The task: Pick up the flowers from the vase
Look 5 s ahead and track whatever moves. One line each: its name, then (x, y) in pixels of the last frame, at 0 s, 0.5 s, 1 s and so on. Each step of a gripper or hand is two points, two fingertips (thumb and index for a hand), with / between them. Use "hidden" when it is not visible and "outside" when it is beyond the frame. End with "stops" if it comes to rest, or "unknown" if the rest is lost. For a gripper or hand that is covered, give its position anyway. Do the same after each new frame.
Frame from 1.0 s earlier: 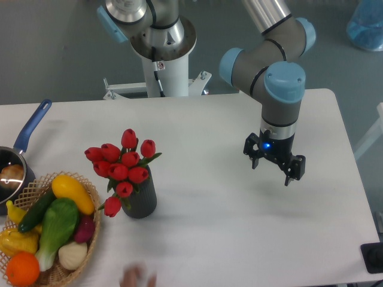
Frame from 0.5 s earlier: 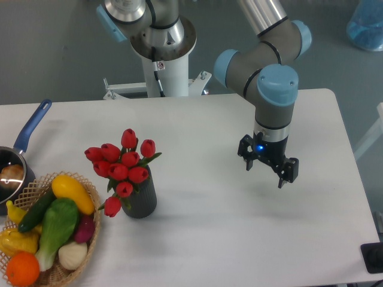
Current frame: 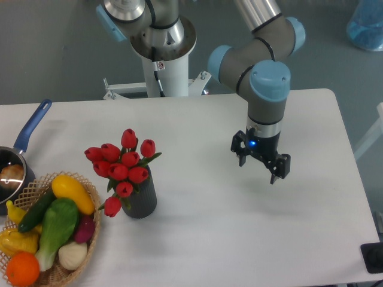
red tulip bouquet: (123, 172) (123, 172) (123, 172) (123, 172) (123, 172) (123, 172) (126, 173) (130, 174) (143, 155) (168, 137) (200, 135)
gripper: (272, 181)/(243, 165) (248, 176)/(221, 159) (220, 179)/(191, 162) (188, 176)/(161, 156) (158, 171)/(131, 148) (148, 181)/(122, 155) (135, 172)/(135, 172) (137, 166)/(137, 166) (147, 150)/(147, 150) (163, 135)/(163, 135) (190, 116)/(190, 116)

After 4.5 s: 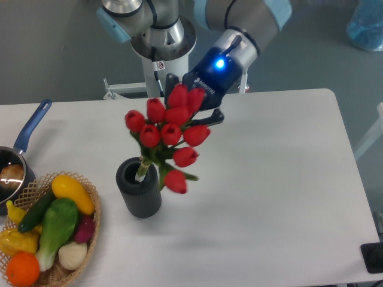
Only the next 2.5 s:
red tulip bouquet: (168, 137) (200, 135) (233, 134) (258, 155) (273, 174) (281, 178)
dark ribbed vase: (139, 188) (139, 186) (139, 185) (137, 208) (135, 236) (135, 236)
human hand: outside outside (159, 207)/(117, 187) (156, 229)/(115, 212) (151, 261)/(107, 243) outside
gripper: (163, 135)/(163, 135) (190, 116)/(190, 116) (228, 131)/(228, 131) (259, 152)/(259, 152) (281, 164)/(281, 164) (287, 160)/(287, 160)

